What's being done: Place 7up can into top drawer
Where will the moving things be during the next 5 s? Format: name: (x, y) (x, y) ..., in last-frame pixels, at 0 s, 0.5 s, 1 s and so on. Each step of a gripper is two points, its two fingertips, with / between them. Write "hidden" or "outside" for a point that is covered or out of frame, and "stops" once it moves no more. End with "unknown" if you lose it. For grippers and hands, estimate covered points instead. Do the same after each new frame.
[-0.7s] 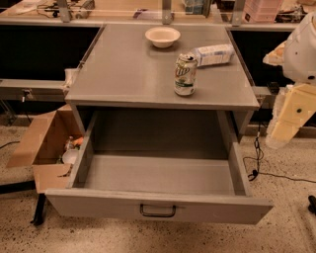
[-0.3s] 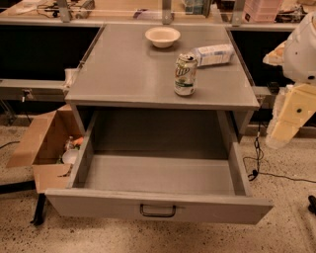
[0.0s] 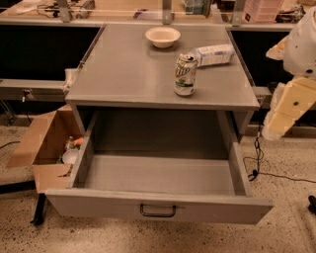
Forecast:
7up can: (186, 75) (186, 75) (186, 75) (186, 75) (186, 75) (186, 75) (186, 75) (186, 74) (185, 74) (183, 72) (177, 67)
robot gripper: (269, 137)/(267, 55) (258, 104)/(267, 38) (246, 90)/(259, 33) (233, 86)/(248, 35) (220, 87)/(236, 40) (204, 87)/(220, 46) (193, 87)/(209, 49) (185, 86)/(199, 53) (179, 81)/(190, 56) (174, 76)/(182, 57) (168, 71)/(178, 53)

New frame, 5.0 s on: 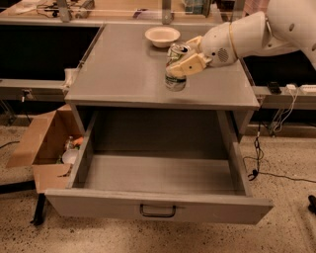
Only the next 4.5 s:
7up can: (177, 67) (172, 89) (168, 110) (164, 125) (166, 136) (169, 149) (169, 154) stops
robot gripper: (168, 71)/(178, 53) (164, 94)/(173, 75) (160, 117)/(169, 97) (157, 133)/(166, 112) (159, 144)/(167, 123) (161, 157)/(168, 136) (161, 162)/(168, 141) stops

